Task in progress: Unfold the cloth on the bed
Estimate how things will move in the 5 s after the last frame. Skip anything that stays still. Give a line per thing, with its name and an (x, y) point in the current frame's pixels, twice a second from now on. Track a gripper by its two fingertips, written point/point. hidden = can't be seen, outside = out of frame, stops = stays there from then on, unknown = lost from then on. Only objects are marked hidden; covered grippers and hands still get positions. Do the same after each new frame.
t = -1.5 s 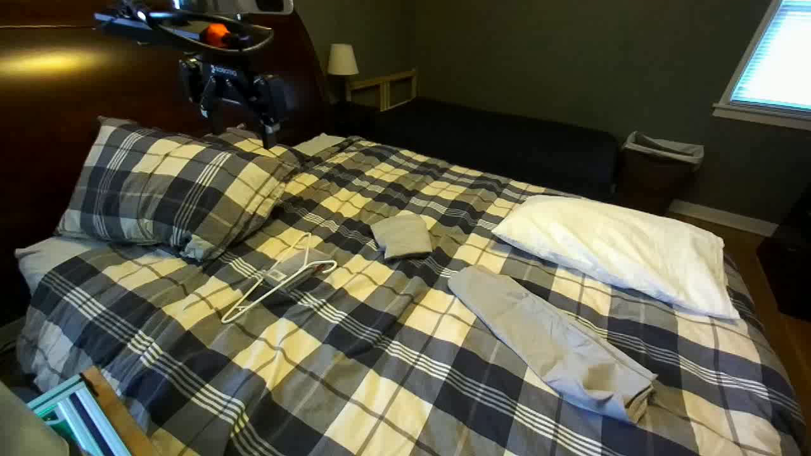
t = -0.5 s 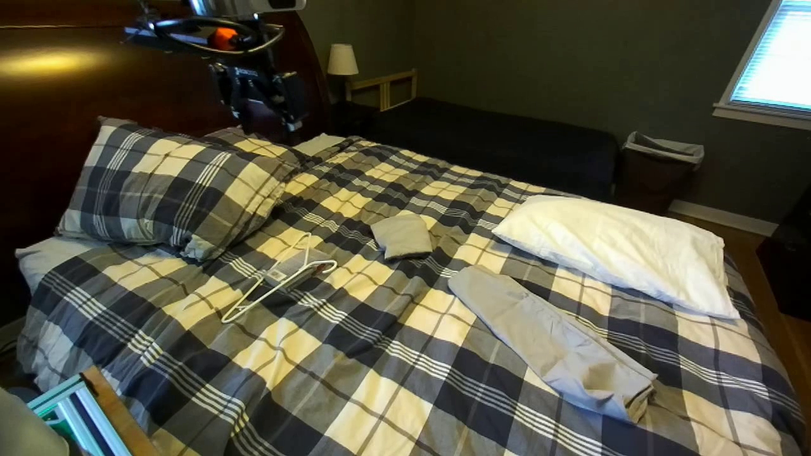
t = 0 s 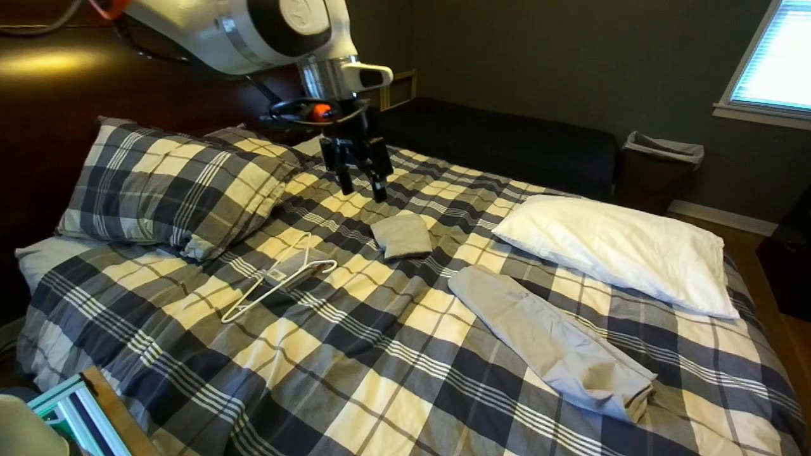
gripper: (383, 201)/(352, 195) (404, 216)/(375, 211) (428, 199)/(404, 190) (450, 218)/(428, 210) (460, 241)/(437, 233) (460, 236)/(437, 229) (468, 234)/(444, 226) (469, 250)/(445, 243) (471, 251)/(447, 244) (470, 270)/(449, 262) (470, 282)/(451, 272)

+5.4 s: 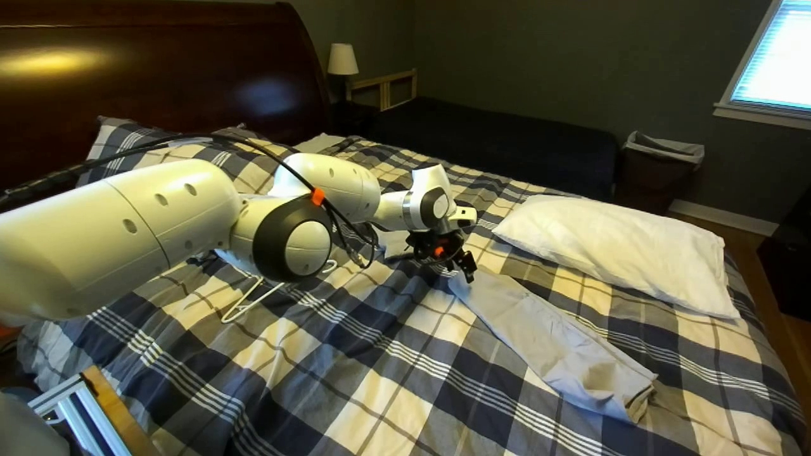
large light gray cloth: (556, 343) (556, 343) (556, 343) (556, 343) (556, 343) (554, 342) (548, 339) (520, 322) (494, 304) (482, 296) (455, 281)
gripper: (471, 281)/(453, 271) (473, 268)/(456, 257) (471, 273)/(454, 262) (472, 279)/(456, 269) (473, 287)/(459, 278) (469, 286)/(465, 283) (461, 282)/(460, 282) (437, 270)/(436, 270) (418, 252)/(417, 252) (407, 245)/(406, 245) (385, 232)/(384, 232)

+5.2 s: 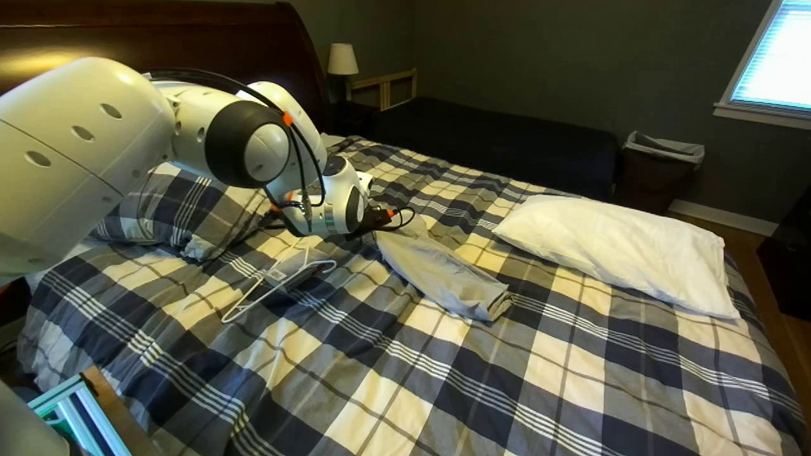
large light gray cloth: (444, 275) (428, 270) stops
gripper: (369, 229)/(368, 230) (363, 224)/(353, 230) (408, 210)/(382, 222) (461, 203)/(433, 207) (451, 218)/(423, 222) (431, 241)/(403, 240) (449, 241)/(421, 243) (464, 230)/(438, 242) (460, 224)/(436, 239) (442, 235)/(419, 251) (445, 244)/(423, 260)

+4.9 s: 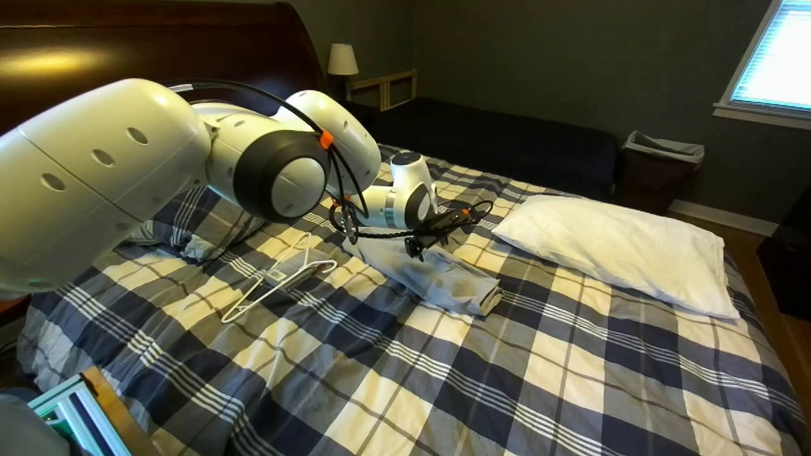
gripper: (445, 243)/(423, 260) (442, 245)/(420, 261) (442, 246)/(424, 258) (442, 252)/(430, 259) (445, 254)/(432, 262) (438, 259)/(438, 259) (443, 255)/(435, 259) (444, 249)/(422, 260) (441, 253)/(428, 260) (440, 253)/(439, 253) (447, 241)/(447, 241)

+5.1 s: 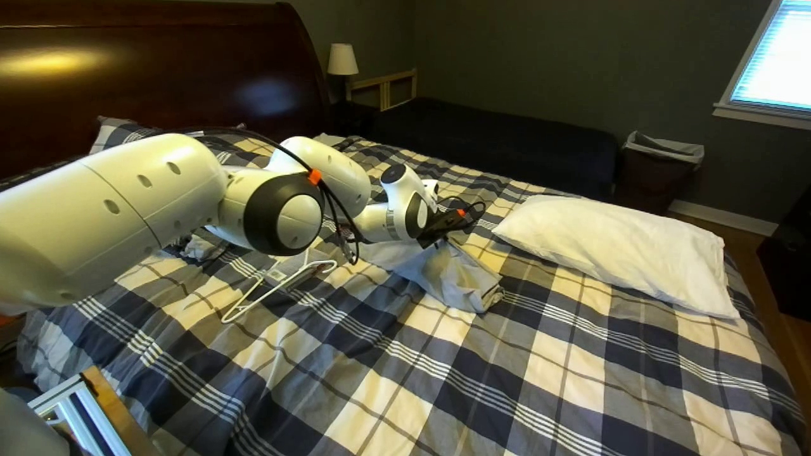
large light gray cloth: (427, 266) (427, 267) (428, 271) (427, 270) (426, 270) (424, 274) (422, 279) stops
gripper: (446, 238)/(446, 238) (425, 244)/(425, 244) (426, 251)/(426, 251) (421, 234)/(421, 234) (401, 232)/(401, 232) (394, 247)/(394, 247) (380, 292)/(379, 293) (400, 295)/(385, 307) (432, 271)/(400, 290) (439, 225)/(407, 244) (415, 227)/(381, 237)

